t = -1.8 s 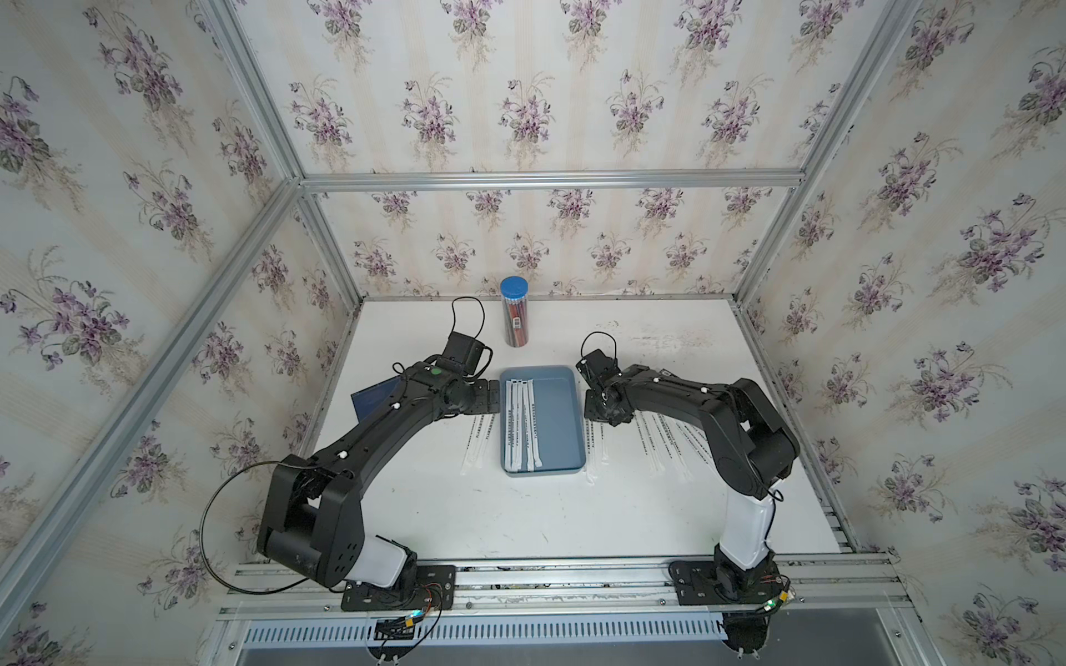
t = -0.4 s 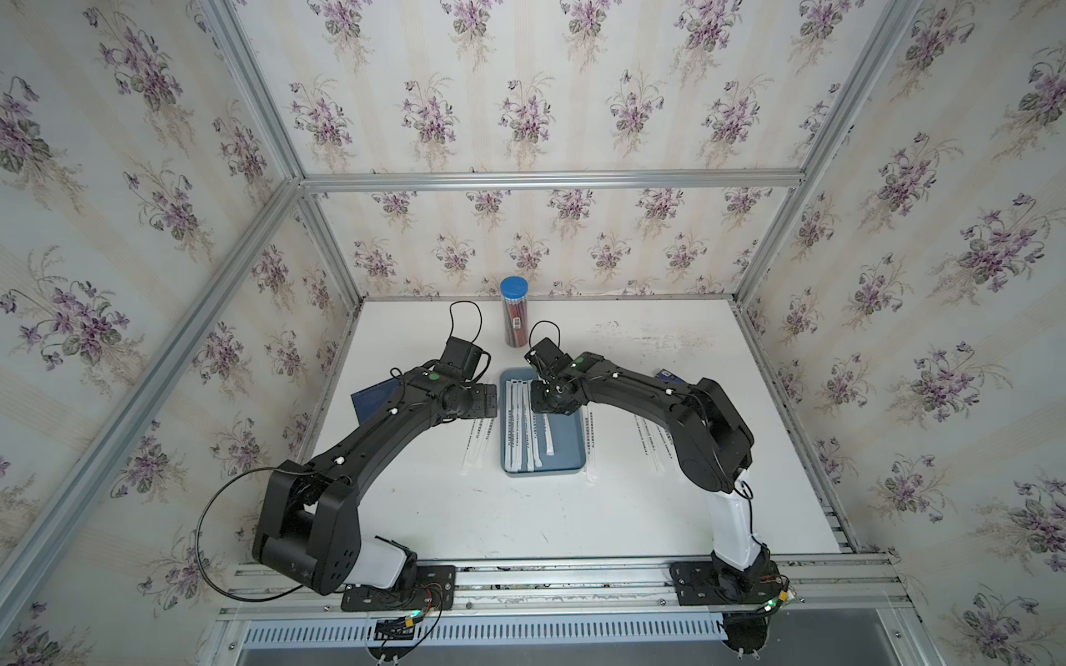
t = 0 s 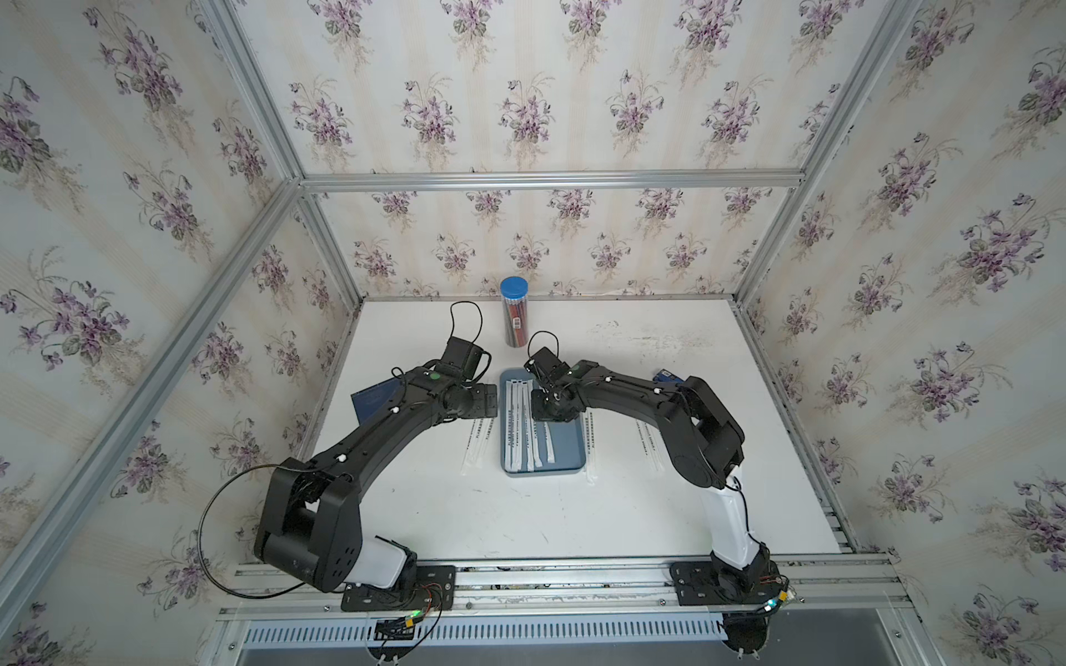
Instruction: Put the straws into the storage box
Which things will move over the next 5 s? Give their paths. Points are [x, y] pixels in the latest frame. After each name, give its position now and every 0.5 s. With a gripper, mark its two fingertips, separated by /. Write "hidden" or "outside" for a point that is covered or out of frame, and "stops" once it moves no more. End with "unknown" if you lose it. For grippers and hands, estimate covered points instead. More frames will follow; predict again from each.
paper-wrapped straw: [591, 433] [591, 433] [591, 433] [591, 433] [591, 433] [591, 433] [591, 433] [597, 433] [586, 424] [559, 418] [546, 425]
robot's right gripper: [542, 414]/[545, 414] [535, 416]/[538, 416] [532, 412]/[540, 412] [570, 405]/[578, 406] [592, 420]/[600, 421] [588, 416]/[597, 417] [588, 418]/[596, 419] [592, 415]/[597, 416] [595, 403]/[599, 404] [546, 400]/[550, 400] [546, 418]/[550, 418]

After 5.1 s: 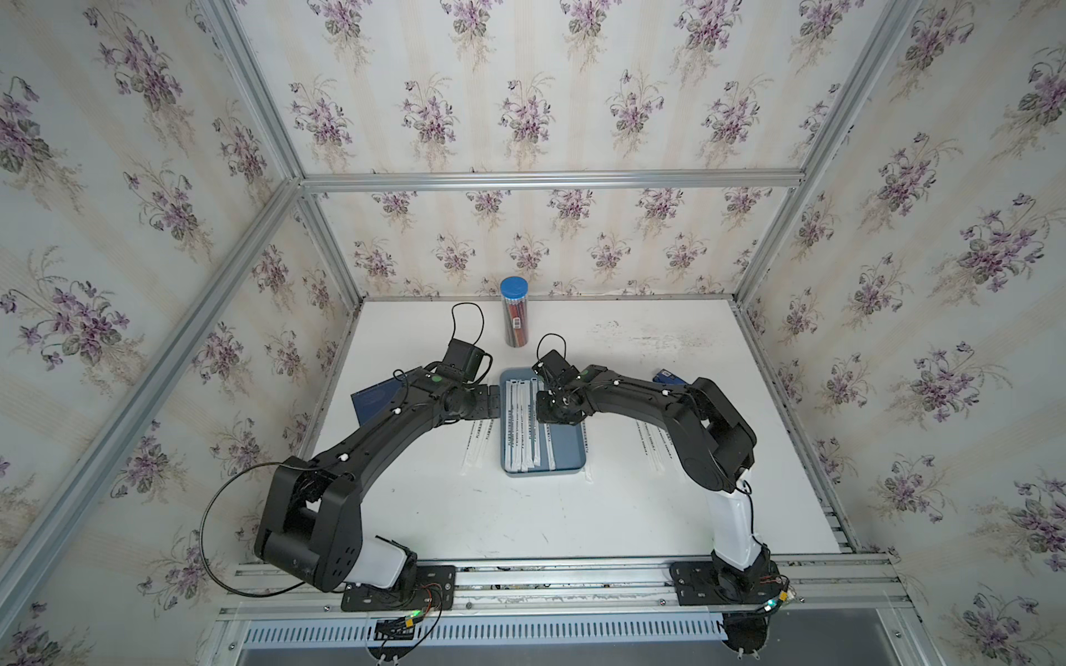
paper-wrapped straw: [470, 438] [470, 438] [470, 438] [470, 438] [470, 438] [470, 438] [463, 440] [474, 437] [513, 427] [541, 426] [549, 429]
robot's left gripper: [454, 409]/[495, 405] [454, 408]/[495, 405] [446, 405]/[486, 401] [463, 413]/[484, 411] [461, 417]/[477, 417] [463, 421]/[479, 421] [463, 424]/[471, 424] [460, 412]/[461, 412] [520, 392]/[522, 392] [550, 414]/[552, 413] [547, 417]/[550, 416]
robot's right gripper: [544, 416]/[548, 416] [540, 416]/[544, 416] [543, 403]/[553, 404] [575, 394]/[586, 396] [575, 398]/[586, 400] [575, 398]/[585, 400] [574, 398]/[585, 399] [574, 396]/[584, 398] [586, 387]/[596, 390] stops

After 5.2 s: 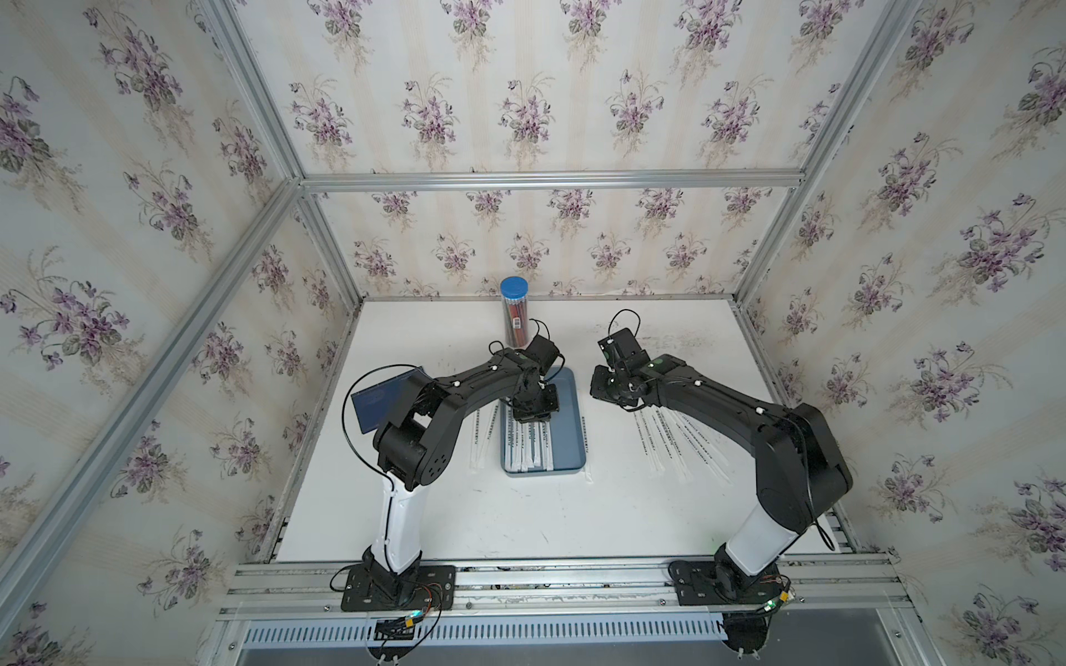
paper-wrapped straw: [586, 443] [586, 443] [586, 443] [586, 443] [581, 441] [592, 441] [601, 438] [583, 430] [543, 421] stops
robot's left gripper: [546, 419]/[549, 418] [545, 419]/[551, 417] [536, 400]/[550, 398] [452, 413]/[482, 408] [451, 416]/[481, 410] [452, 419]/[481, 413] [455, 419]/[484, 412] [455, 418]/[484, 412] [461, 423]/[490, 416] [470, 423]/[497, 416] [472, 422]/[499, 415]
robot's right gripper: [594, 388]/[604, 391] [594, 389]/[604, 392] [589, 410]/[599, 412] [583, 422]/[593, 423] [575, 416]/[585, 417] [580, 422]/[588, 422] [600, 422]/[603, 422] [593, 401]/[596, 401] [543, 400]/[546, 401] [547, 413]/[550, 414] [544, 412]/[547, 412]

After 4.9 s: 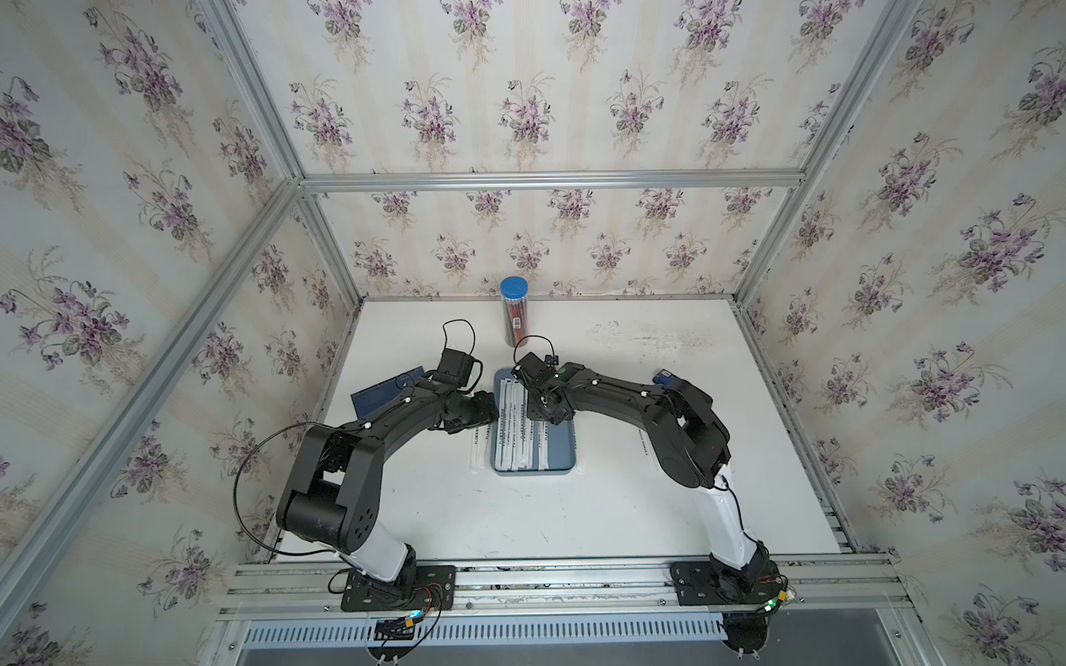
paper-wrapped straw: [575, 431] [575, 431] [575, 431] [575, 431] [575, 431] [580, 431] [591, 425] [566, 420] [545, 421] stops
robot's right gripper: [544, 412]/[547, 412] [542, 412]/[545, 413] [536, 408]/[545, 408] [579, 402]/[588, 403] [575, 419]/[587, 420] [576, 418]/[583, 419] [594, 417]/[597, 417] [550, 399]/[554, 399] [543, 415]/[547, 415] [541, 414]/[545, 415] [540, 403]/[549, 404]

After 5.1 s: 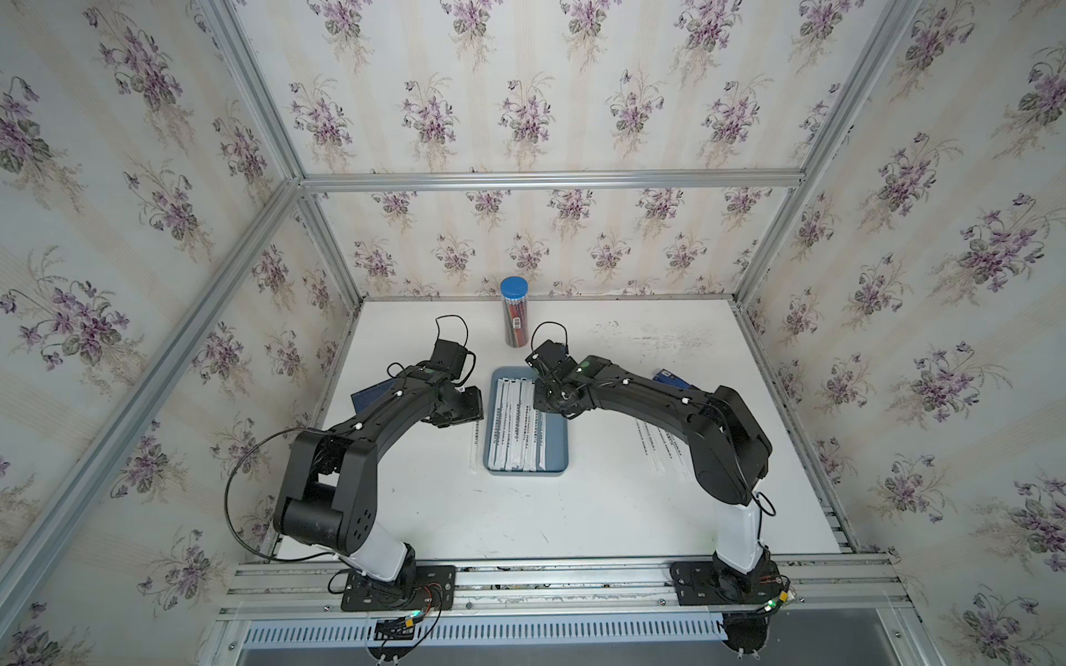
paper-wrapped straw: [476, 433] [476, 433] [476, 433] [473, 433] [471, 433] [469, 427] [466, 420] [500, 413] [530, 414] [544, 420] [550, 425]
robot's left gripper: [460, 418]/[482, 413] [463, 415]/[481, 413] [469, 418]/[482, 417] [472, 419]/[478, 418] [466, 418]/[475, 417] [470, 422]/[476, 422] [469, 410]/[472, 410] [505, 378]/[508, 378] [546, 395]/[549, 395] [552, 405]/[555, 404] [552, 414]/[556, 413]
robot's right gripper: [543, 401]/[553, 402] [565, 397]/[575, 399] [575, 399]/[584, 400] [575, 394]/[584, 396] [575, 392]/[583, 395] [574, 394]/[583, 396] [574, 394]/[583, 396] [585, 395]/[593, 398] [598, 395]/[606, 398] stops

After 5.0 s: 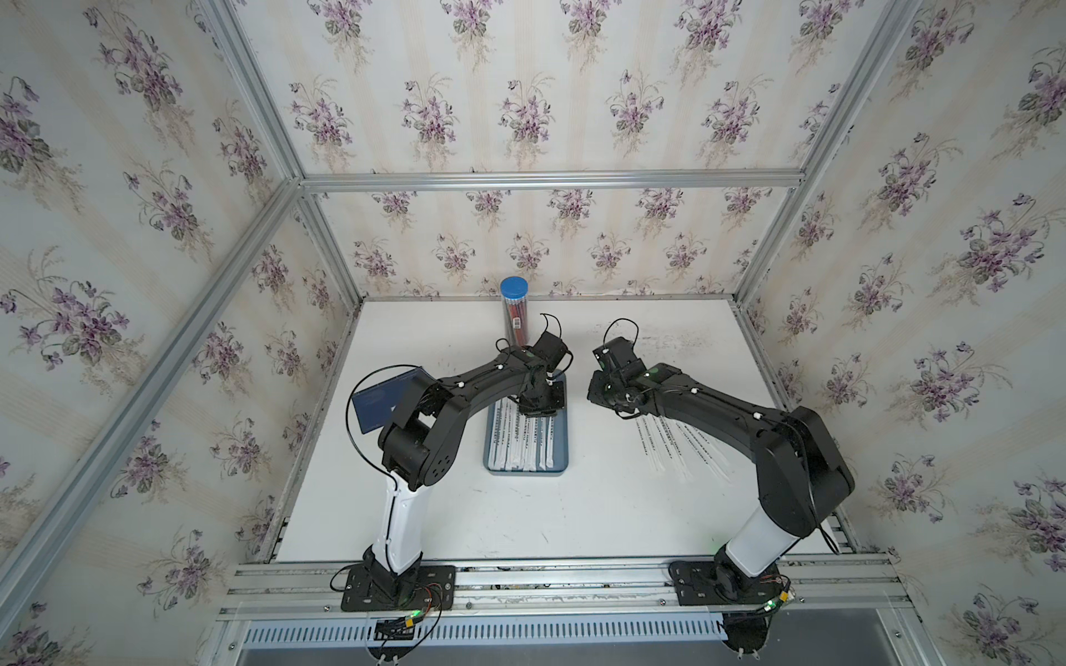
blue storage box: [526, 420] [526, 420] [526, 420] [526, 420] [527, 420] [537, 420] [554, 421] stops
paper-wrapped straw: [523, 423] [523, 423] [523, 423] [523, 423] [524, 423] [532, 423] [548, 425] stops
paper-wrapped straw: [528, 425] [528, 425] [528, 425] [528, 425] [529, 425] [537, 425] [553, 426] stops
paper-wrapped straw: [535, 425] [535, 425] [535, 425] [535, 425] [535, 425] [543, 425] [559, 426] stops
paper-wrapped straw: [536, 425] [536, 425] [536, 425] [536, 425] [537, 425] [546, 425] [562, 426] stops
paper-wrapped straw: [541, 425] [541, 425] [541, 425] [541, 425] [542, 425] [551, 425] [567, 426] stops
paper-wrapped straw: [550, 425] [548, 425] [548, 423] [548, 423] [548, 423] [556, 423] [572, 425] stops
robot's left gripper: [552, 414]/[556, 413] [546, 413]/[552, 413] [537, 392]/[554, 391] [459, 403]/[486, 401] [459, 412]/[482, 411] [460, 414]/[482, 412] [476, 414]/[492, 414] [481, 420]/[491, 420] [485, 418]/[490, 418] [478, 421]/[491, 421] [482, 426]/[485, 426]
robot's right gripper: [595, 392]/[603, 395] [594, 391]/[602, 394] [602, 393]/[610, 396] [590, 400]/[599, 401] [557, 409]/[568, 410] [581, 422]/[590, 423] [582, 405]/[592, 406] stops

